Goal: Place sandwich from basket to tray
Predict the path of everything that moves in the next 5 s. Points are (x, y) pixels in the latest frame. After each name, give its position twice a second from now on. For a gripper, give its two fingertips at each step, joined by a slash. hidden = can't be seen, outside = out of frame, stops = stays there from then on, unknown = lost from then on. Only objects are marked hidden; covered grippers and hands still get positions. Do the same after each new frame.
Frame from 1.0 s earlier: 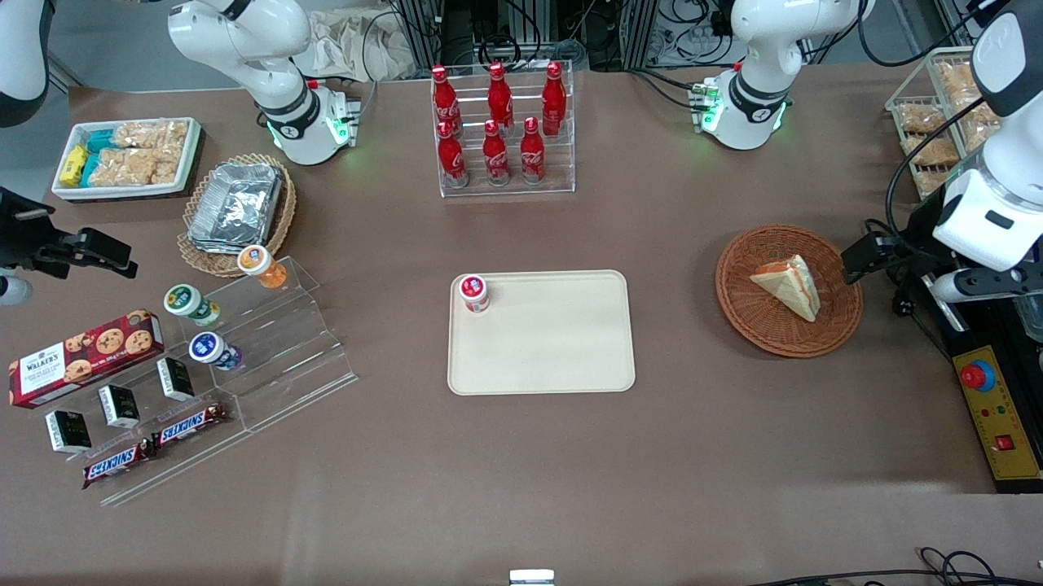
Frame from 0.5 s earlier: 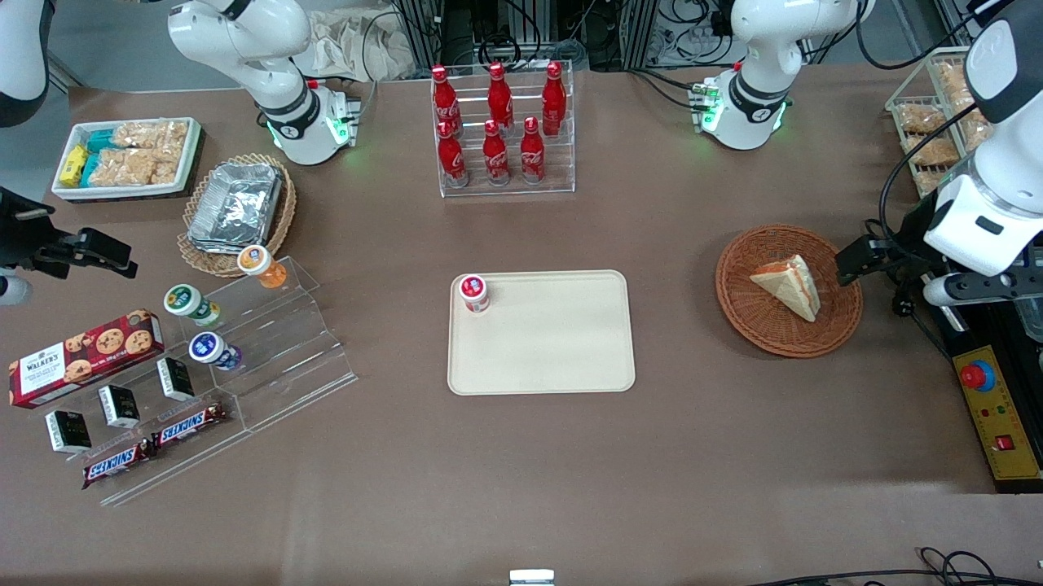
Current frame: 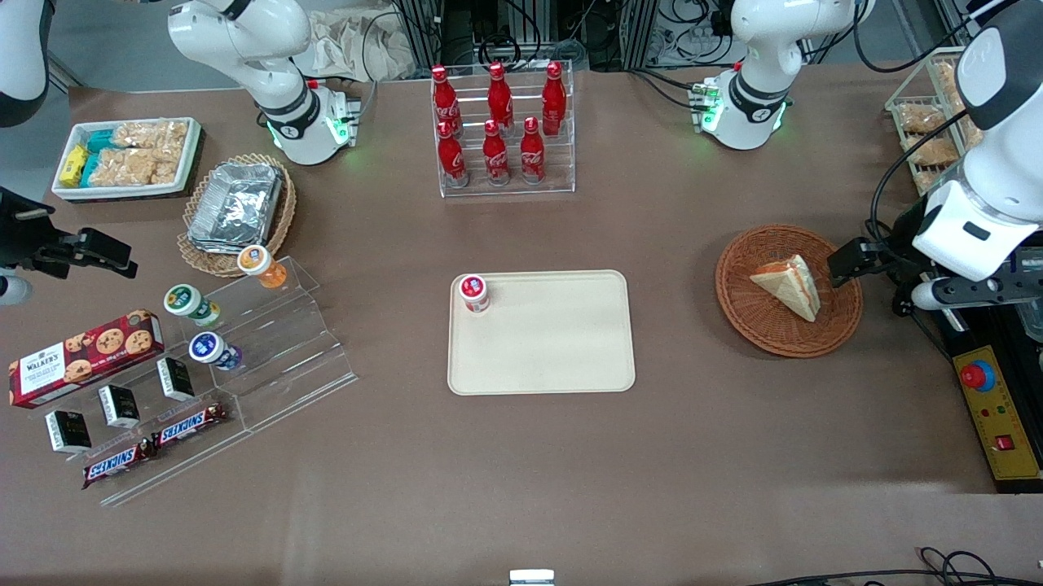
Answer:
gripper: (834, 283)/(895, 277) (832, 279)/(893, 272) (829, 274)/(888, 261) (811, 260)/(864, 244) (794, 255)/(836, 230) (803, 275)/(832, 242) (789, 291)/(813, 258) (781, 295)/(801, 264) (791, 292)/(799, 280) (820, 286)/(828, 274) (799, 298)/(811, 288)

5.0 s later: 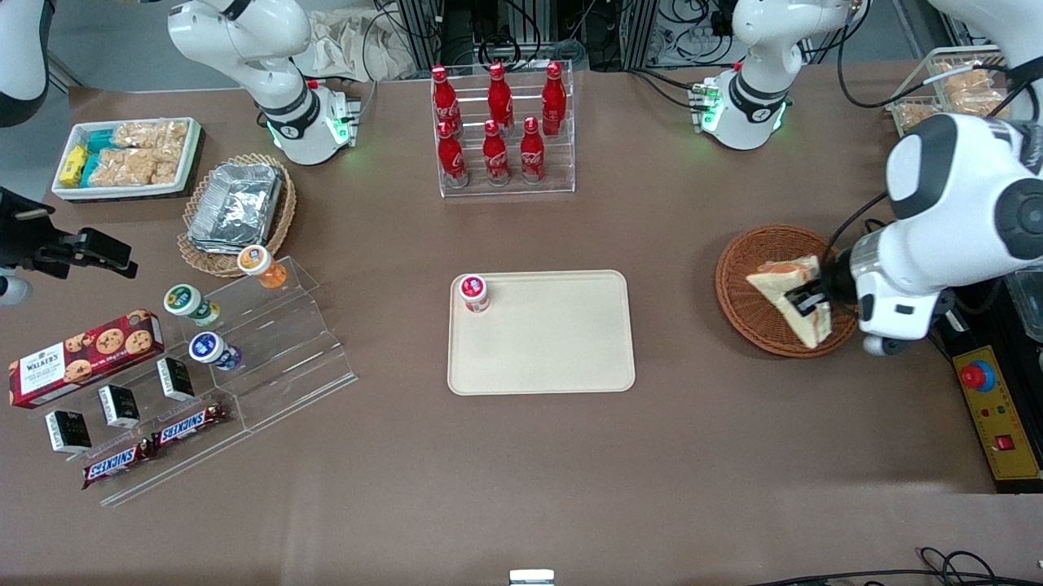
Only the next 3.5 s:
triangular sandwich: (795, 300) (711, 322) (641, 335) hidden hidden hidden (614, 337) (614, 337)
gripper: (793, 300)/(806, 290) (698, 320)/(713, 314) (621, 325)/(637, 322) (606, 330)/(620, 329) (598, 331)/(627, 328) (598, 339)/(644, 334) (655, 345)/(707, 336) (743, 345)/(802, 338)

